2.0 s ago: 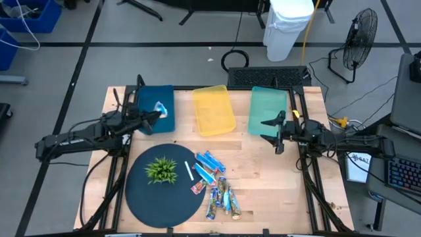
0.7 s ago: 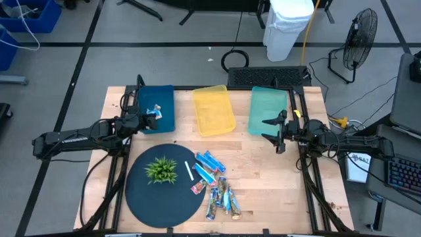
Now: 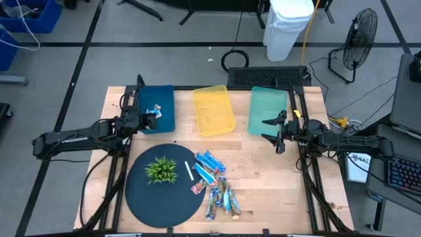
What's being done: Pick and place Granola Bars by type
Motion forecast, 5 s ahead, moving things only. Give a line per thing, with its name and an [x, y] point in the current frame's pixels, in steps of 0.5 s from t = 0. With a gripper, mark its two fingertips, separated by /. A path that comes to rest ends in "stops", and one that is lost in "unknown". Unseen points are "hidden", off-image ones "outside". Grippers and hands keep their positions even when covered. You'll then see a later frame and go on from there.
granola bar in light blue wrapper: [154, 112] [155, 111] [162, 111] stops
robot's right gripper: [261, 134]/[262, 123] [261, 134]/[262, 123] [261, 133]/[262, 122] [262, 146]/[260, 134] [250, 164]/[249, 152] [238, 178]/[235, 166] [230, 188]/[226, 176] [228, 190]/[224, 181] stops

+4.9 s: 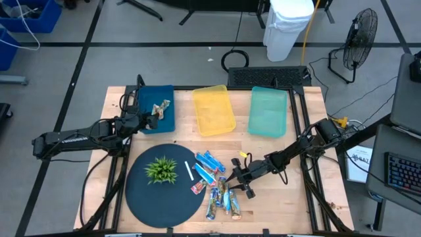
granola bar in light blue wrapper: [226, 199] [226, 199] [226, 197] [222, 184] [221, 168] [220, 153] [219, 137] [220, 127] [221, 123] stops
robot's left gripper: [152, 113]/[160, 114] [152, 113]/[160, 114] [152, 113]/[160, 114] [152, 113]/[160, 114] [163, 109]/[168, 113] [170, 104]/[174, 108] [185, 113]/[189, 120] [208, 117]/[213, 127] [221, 118]/[226, 127] [221, 113]/[226, 119] [221, 113]/[224, 116]
robot's right gripper: [227, 188]/[225, 182] [226, 185]/[226, 185] [226, 182]/[226, 182] [227, 167]/[227, 167] [222, 143]/[222, 143] [221, 130]/[221, 130] [222, 124]/[222, 124] [224, 112]/[224, 112] stops

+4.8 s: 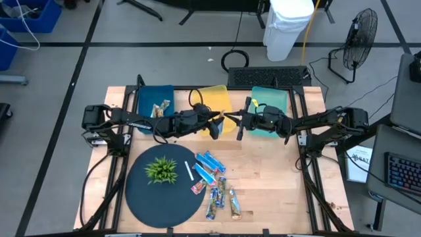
granola bar in light blue wrapper: [220, 122] [219, 123] [213, 121] [195, 118] [181, 117] [174, 116] [166, 116] [150, 101] [146, 103] [149, 111] [149, 112]
robot's left gripper: [220, 112]/[224, 117] [222, 115]/[223, 115] [218, 115]/[219, 115] [198, 110]/[199, 111] [176, 106]/[177, 106] [165, 106]/[165, 107] [164, 106]/[165, 106] [153, 92]/[153, 92] [147, 94]/[147, 94] [150, 102]/[150, 102] [148, 101]/[149, 101]
robot's right gripper: [224, 112]/[224, 112] [224, 113]/[224, 113] [226, 118]/[228, 110] [245, 125]/[247, 117] [257, 127]/[259, 120] [262, 127]/[264, 120] [262, 131]/[263, 124] stops

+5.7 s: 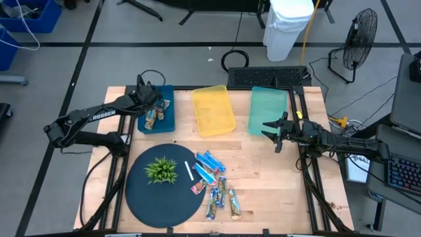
granola bar in light blue wrapper: [234, 203] [234, 203] [234, 203] [234, 203] [234, 203] [234, 203] [234, 203] [234, 203] [234, 203] [234, 203] [234, 190]
robot's left gripper: [147, 101]/[149, 101] [146, 100]/[151, 101] [155, 101]/[165, 104] [193, 114]/[195, 121] [197, 132]/[197, 142] [179, 122]/[180, 129] [170, 124]/[172, 131] stops
robot's right gripper: [262, 131]/[263, 124] [262, 131]/[263, 124] [262, 131]/[263, 124] [262, 131]/[263, 124] [262, 130]/[263, 124] [262, 129]/[264, 123] [262, 129]/[263, 124] [263, 143]/[261, 137] [248, 177]/[248, 176] [232, 209]/[232, 209] [229, 192]/[229, 192]

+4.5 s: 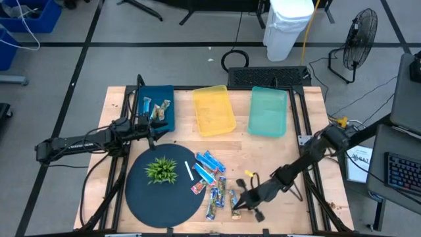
granola bar in light blue wrapper: [234, 203] [234, 190] [234, 187] [234, 187] [234, 187] [234, 187] [234, 187] [234, 186] [234, 181] [229, 161] [223, 140]
robot's left gripper: [169, 124]/[170, 130] [169, 124]/[170, 130] [169, 124]/[170, 131] [169, 124]/[170, 130] [169, 124]/[170, 130] [169, 124]/[170, 130] [169, 124]/[170, 130] [169, 124]/[170, 130] [167, 119]/[170, 126] [166, 116]/[169, 123] [164, 113]/[167, 119]
robot's right gripper: [232, 209]/[232, 209] [229, 192]/[229, 192] [234, 177]/[234, 177] [242, 208]/[239, 199] [238, 199]/[234, 190] [233, 201]/[230, 192] [234, 194]/[231, 187] [232, 190]/[232, 190] [235, 189]/[235, 189] [238, 169]/[238, 169] [221, 140]/[221, 140]

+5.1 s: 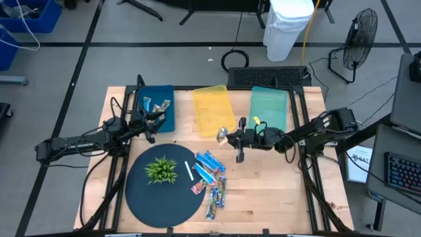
granola bar in light blue wrapper: [222, 136] [219, 132] [217, 128] [218, 127] [217, 128] [216, 129] [216, 130] [216, 130] [216, 130] [214, 129] [206, 125]
robot's left gripper: [165, 113]/[167, 119] [170, 119]/[172, 127] [197, 129]/[199, 139] [213, 130]/[215, 138] [211, 123]/[214, 130] [214, 124]/[216, 132] [214, 124]/[217, 132] [216, 129]/[218, 138] [216, 126]/[218, 131] [216, 127]/[216, 127] [201, 119]/[201, 119]
robot's right gripper: [220, 136]/[220, 136] [214, 131]/[214, 131] [214, 127]/[214, 127] [214, 127]/[214, 127] [214, 128]/[214, 128] [214, 129]/[214, 129] [214, 128]/[214, 128] [214, 128]/[214, 128] [214, 128]/[214, 128] [213, 135]/[214, 132] [235, 138]/[235, 130]

